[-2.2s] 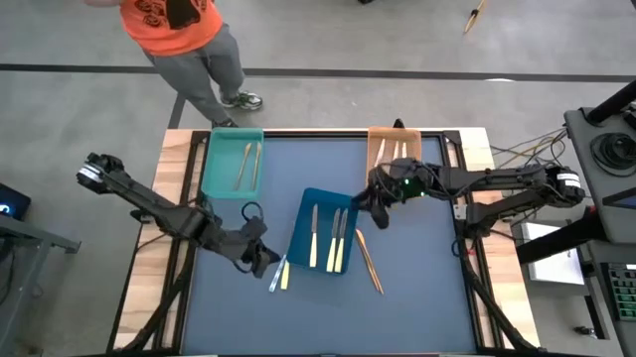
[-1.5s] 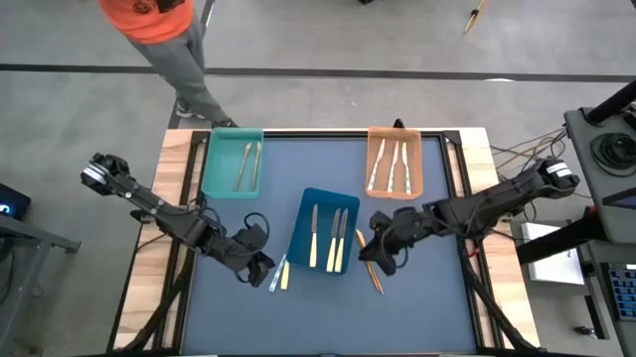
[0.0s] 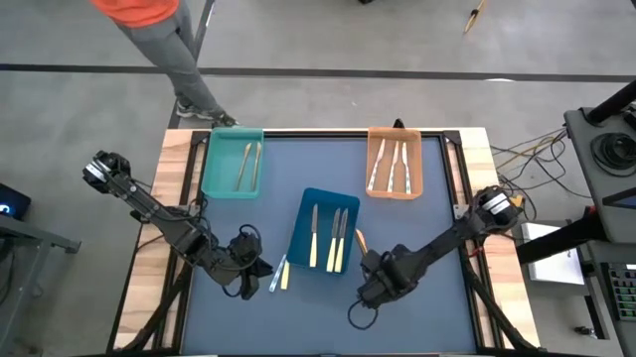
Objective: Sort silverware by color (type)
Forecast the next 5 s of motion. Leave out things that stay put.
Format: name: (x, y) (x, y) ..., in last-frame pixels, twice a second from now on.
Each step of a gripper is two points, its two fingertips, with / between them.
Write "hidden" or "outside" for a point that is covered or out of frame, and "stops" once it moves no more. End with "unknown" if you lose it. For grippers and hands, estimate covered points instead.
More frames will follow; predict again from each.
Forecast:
copper knife: (370, 261) (370, 261) (370, 261) (370, 261) (370, 261) (369, 261) (369, 260) (371, 257) (374, 254) (378, 251) (383, 250)
robot's left gripper: (272, 270)/(273, 272) (273, 269)/(274, 272) (274, 268)/(274, 271) (274, 268)/(275, 270) (275, 266)/(275, 269) (275, 266)/(275, 269) (275, 266)/(275, 269) (275, 266)/(275, 269) (275, 266)/(276, 269) (279, 267)/(280, 269) (286, 261)/(286, 264)
robot's right gripper: (380, 276)/(382, 274) (374, 265)/(375, 263) (373, 270)/(373, 270) (370, 271)/(375, 262) (370, 267)/(375, 258) (369, 265)/(374, 256) (370, 265)/(375, 255) (373, 263)/(378, 254) (378, 256)/(379, 255) (379, 253)/(379, 253) (380, 249)/(380, 249)

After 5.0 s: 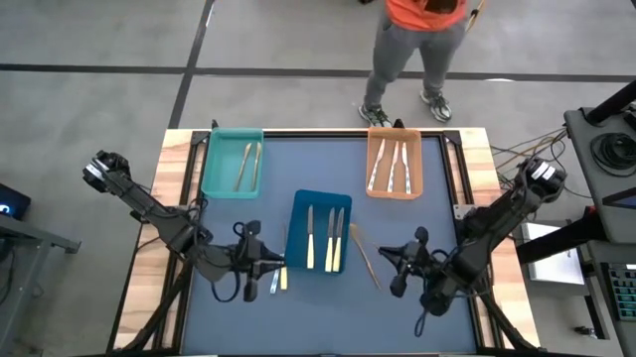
copper knife: (383, 250) (363, 265) (344, 280) (332, 289) (327, 285) (326, 284) (328, 271) (291, 254) (249, 182) (233, 162) (228, 164)
robot's left gripper: (286, 261)/(286, 264) (288, 278)/(287, 281) (291, 289)/(290, 294) (311, 269)/(307, 287) (333, 275)/(328, 296) (334, 281)/(333, 287) (334, 276)/(334, 276) (320, 235)/(320, 235) (249, 161)/(249, 161) (223, 140)/(223, 140) (229, 146)/(229, 146)
robot's right gripper: (380, 249)/(380, 249) (357, 287)/(357, 287) (343, 288)/(343, 287) (340, 285)/(339, 285) (336, 281)/(335, 281) (335, 281)/(335, 281) (331, 275)/(329, 272) (321, 245)/(321, 234) (327, 200)/(332, 192) (331, 169)/(335, 163) (336, 162)/(341, 156)

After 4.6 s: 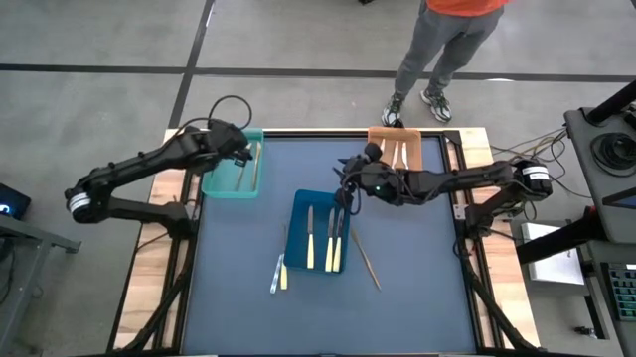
copper knife: (231, 162) (227, 165) (224, 168) (219, 169) (217, 169) (217, 169) (224, 170) (231, 172) stops
robot's left gripper: (223, 140)/(223, 140) (230, 148)/(230, 148) (231, 153)/(231, 153) (226, 151)/(226, 151) (223, 149)/(223, 149) (223, 148)/(223, 148) (222, 148)/(225, 149) (222, 148)/(226, 149) (240, 155)/(242, 158) (250, 153)/(250, 153) (253, 151)/(253, 151)
robot's right gripper: (333, 167)/(338, 160) (337, 162)/(341, 155) (340, 155)/(344, 148) (340, 147)/(344, 141) (341, 143)/(345, 136) (342, 141)/(346, 134) (342, 141)/(346, 134) (342, 141)/(346, 135) (345, 137)/(349, 131) (349, 135)/(353, 129) (352, 129)/(355, 122)

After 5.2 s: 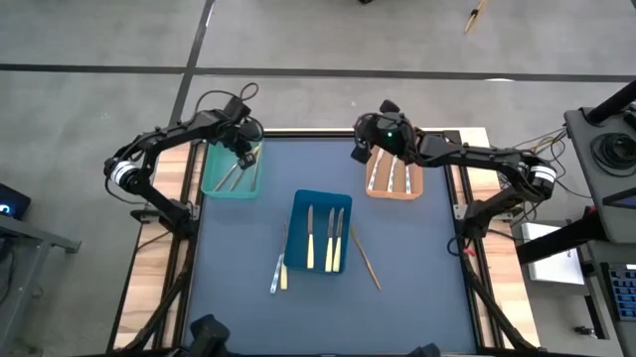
robot's left gripper: (249, 150)/(249, 150) (245, 155)/(245, 155) (245, 157)/(245, 157) (242, 156)/(242, 156) (237, 153)/(237, 153) (232, 148)/(232, 148) (232, 146)/(232, 146) (253, 144)/(253, 144) (271, 165)/(271, 165) (280, 184)/(280, 184) (281, 207)/(281, 207)
robot's right gripper: (354, 125)/(358, 118) (355, 124)/(359, 118) (355, 124)/(359, 118) (355, 124)/(359, 118) (355, 124)/(359, 118) (355, 124)/(359, 118) (355, 125)/(359, 119) (357, 138)/(362, 132) (346, 161)/(349, 155) (340, 191)/(342, 185) (346, 216)/(349, 210)

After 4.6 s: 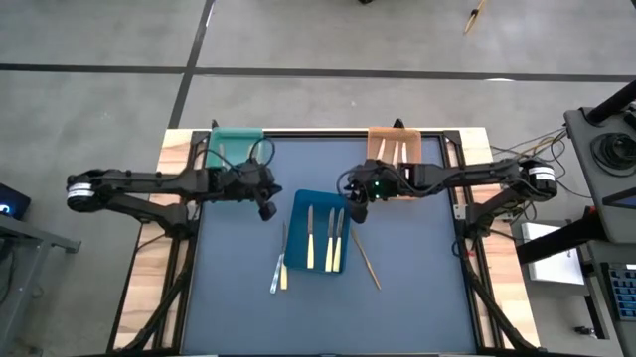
robot's left gripper: (281, 188)/(281, 188) (280, 212)/(280, 212) (277, 235)/(277, 235) (272, 250)/(272, 250) (265, 260)/(265, 260) (268, 265)/(268, 265) (273, 275)/(273, 275) (272, 279)/(272, 279) (270, 275)/(273, 286) (272, 270)/(276, 281) (273, 269)/(278, 280)
robot's right gripper: (341, 195)/(343, 189) (348, 223)/(350, 217) (353, 249)/(355, 242) (358, 263)/(360, 256) (359, 259)/(361, 252) (358, 256)/(360, 249) (358, 252)/(359, 245) (355, 235)/(357, 228) stops

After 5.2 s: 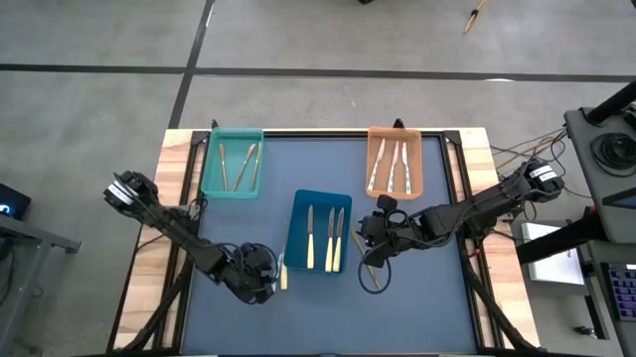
silver knife: (278, 264) (270, 257) (269, 257) (268, 258) (268, 258) (268, 258) (268, 258) (268, 257) (269, 257) (268, 244) (266, 232)
robot's left gripper: (270, 268)/(275, 279) (256, 264)/(260, 271) (263, 259)/(266, 266) (266, 259)/(269, 266) (262, 256)/(267, 263) (263, 256)/(269, 265) (263, 255)/(268, 264) (264, 258)/(267, 262) (265, 258)/(265, 259) (256, 250)/(256, 250) (253, 240)/(254, 241)

